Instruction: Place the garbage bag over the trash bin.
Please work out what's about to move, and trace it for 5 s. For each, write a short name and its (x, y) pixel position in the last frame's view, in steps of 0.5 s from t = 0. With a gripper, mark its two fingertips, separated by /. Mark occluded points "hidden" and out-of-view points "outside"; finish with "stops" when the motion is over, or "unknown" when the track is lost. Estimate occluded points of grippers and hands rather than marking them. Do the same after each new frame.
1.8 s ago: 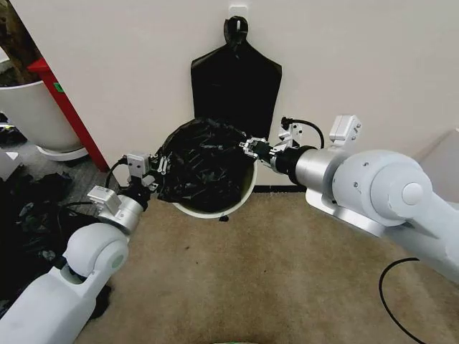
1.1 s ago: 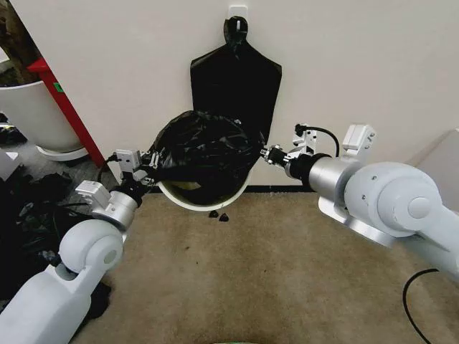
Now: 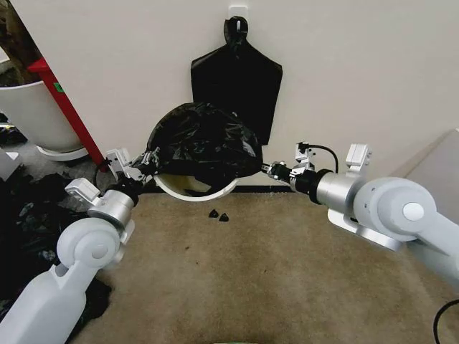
black garbage bag: (205, 145) (204, 148) (204, 151) (212, 155) (216, 157) (216, 156) (215, 157) (212, 158) (206, 156) stops
white trash bin: (204, 156) (204, 157) (202, 160) (209, 163) (213, 165) (213, 164) (212, 163) (211, 162) (206, 154) (205, 151) (206, 149)
robot's left gripper: (157, 142)/(158, 142) (157, 146)/(158, 145) (153, 142)/(155, 142) (167, 136)/(168, 136) (170, 132)/(171, 133) (170, 129)/(171, 130) (169, 131)/(171, 131) (169, 134)/(170, 134) (158, 132)/(159, 132) (161, 132)/(162, 132) (162, 133)/(163, 133)
robot's right gripper: (256, 165)/(256, 165) (257, 160)/(254, 158) (274, 152)/(255, 151) (236, 144)/(207, 160) (236, 151)/(207, 158) (236, 166)/(211, 169) (226, 175)/(214, 177) (218, 170)/(218, 170) (206, 211)/(206, 211) (226, 212)/(226, 212) (231, 210)/(230, 210)

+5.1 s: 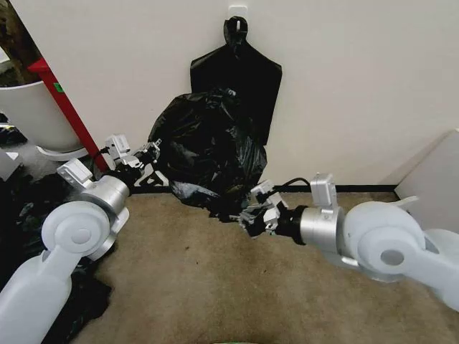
black garbage bag: (209, 154) (211, 154) (214, 153) (217, 147) (217, 148) (210, 153) (206, 161) (204, 174) (207, 182) (213, 191) (220, 199)
white trash bin: (207, 149) (209, 148) (212, 147) (219, 143) (219, 144) (211, 149) (205, 158) (205, 172) (207, 181) (214, 190) (220, 199)
robot's left gripper: (161, 134)/(162, 134) (161, 136)/(162, 135) (165, 134)/(166, 133) (170, 137)/(171, 136) (171, 139)/(172, 138) (165, 141)/(166, 140) (161, 145)/(162, 145) (161, 155)/(162, 155) (169, 156)/(171, 156) (176, 162)/(177, 162) (186, 170)/(187, 171)
robot's right gripper: (227, 211)/(227, 211) (213, 228)/(213, 228) (234, 222)/(234, 222) (247, 213)/(247, 213) (248, 214)/(247, 215) (248, 216)/(235, 229) (255, 201)/(228, 222) (255, 144)/(225, 155) (216, 165)/(204, 166) (223, 170)/(223, 170) (217, 169)/(217, 169)

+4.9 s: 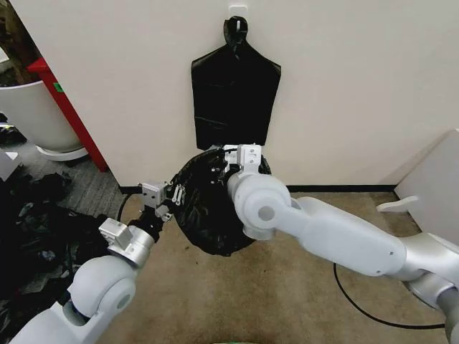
black garbage bag: (219, 200) (224, 196) (230, 193) (235, 193) (227, 192) (213, 193) (213, 200) (223, 213) (228, 215) (231, 215) (234, 215)
white trash bin: (219, 199) (224, 196) (230, 193) (235, 193) (227, 192) (213, 193) (212, 198) (222, 210) (226, 213) (229, 213) (233, 214)
robot's left gripper: (185, 170)/(187, 170) (185, 168)/(186, 168) (186, 167)/(188, 167) (191, 166)/(193, 167) (187, 166)/(188, 167) (174, 168)/(175, 168) (168, 174)/(170, 174) (188, 187)/(189, 187) (190, 185)/(191, 185) (192, 183)/(193, 183) (198, 190)/(199, 190)
robot's right gripper: (217, 167)/(217, 167) (218, 175)/(218, 175) (215, 181)/(215, 181) (216, 184)/(216, 184) (214, 184)/(214, 184) (211, 181)/(194, 183) (215, 146)/(178, 155) (269, 130)/(240, 129) (272, 144)/(251, 141) (255, 155)/(245, 155) (251, 150)/(251, 150)

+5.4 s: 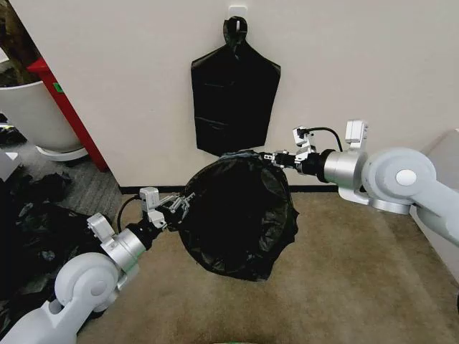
black garbage bag: (238, 216) (235, 217) (234, 217) (235, 217) (236, 219) (238, 222) (240, 225) (241, 222) (242, 220) (241, 224) (240, 228)
white trash bin: (236, 215) (233, 216) (231, 216) (233, 216) (234, 219) (236, 223) (238, 226) (238, 222) (239, 219) (239, 223) (239, 227)
robot's left gripper: (197, 186)/(198, 186) (196, 187)/(196, 187) (196, 187)/(197, 187) (197, 186)/(198, 186) (198, 183)/(199, 184) (199, 182)/(200, 182) (205, 189)/(206, 189) (207, 185)/(207, 186) (202, 177)/(203, 178) (194, 171)/(194, 171) (204, 188)/(205, 189)
robot's right gripper: (258, 155)/(258, 154) (265, 140)/(256, 139) (253, 152)/(232, 156) (259, 155)/(242, 156) (261, 159)/(247, 160) (256, 158)/(256, 158) (263, 152)/(263, 152) (264, 164)/(264, 164) (264, 169)/(264, 169) (264, 169)/(264, 169) (278, 158)/(268, 160)

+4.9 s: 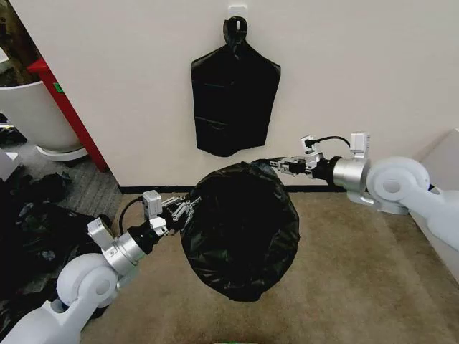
black garbage bag: (240, 228) (240, 231) (232, 229) (217, 212) (210, 203) (214, 201) (219, 203) (224, 204) (227, 208) (233, 211) (236, 212)
white trash bin: (239, 227) (238, 229) (230, 228) (217, 211) (210, 203) (214, 201) (219, 203) (224, 204) (227, 208) (233, 211) (235, 212)
robot's left gripper: (204, 188)/(205, 188) (202, 186)/(203, 187) (195, 190)/(195, 190) (180, 185)/(181, 185) (176, 176)/(177, 176) (175, 169)/(177, 170) (181, 171)/(183, 171) (184, 171)/(185, 171) (188, 174)/(189, 175) (193, 177)/(194, 177) (194, 175)/(196, 175)
robot's right gripper: (273, 159)/(265, 160) (290, 163)/(275, 166) (292, 164)/(286, 162) (273, 138)/(248, 137) (234, 182)/(214, 185) (235, 205)/(233, 205) (230, 199)/(230, 199) (236, 194)/(236, 194) (234, 195)/(234, 195) (230, 189)/(229, 189) (229, 190)/(229, 190)

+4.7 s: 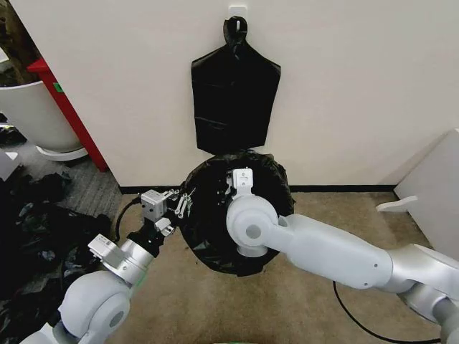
black garbage bag: (236, 212) (235, 212) (229, 209) (231, 207) (235, 208) (238, 210) (232, 213) (211, 221) (212, 233) (217, 242) (222, 244)
white trash bin: (235, 212) (235, 212) (229, 209) (231, 207) (235, 208) (238, 210) (232, 213) (211, 221) (212, 232) (217, 241) (222, 244)
robot's left gripper: (195, 177)/(196, 178) (196, 177)/(198, 177) (189, 178)/(190, 178) (189, 175)/(190, 175) (193, 173)/(194, 173) (196, 180)/(197, 180) (188, 182)/(190, 182) (177, 200)/(178, 200) (181, 218)/(182, 217) (182, 222)/(183, 222) (191, 226)/(192, 226)
robot's right gripper: (226, 189)/(226, 189) (228, 189)/(228, 189) (218, 194)/(218, 194) (206, 211)/(206, 211) (208, 210)/(208, 210) (212, 208)/(212, 208) (208, 211)/(208, 211) (205, 200)/(204, 200) (240, 151)/(232, 153) (303, 154)/(278, 159) (341, 174)/(307, 177)

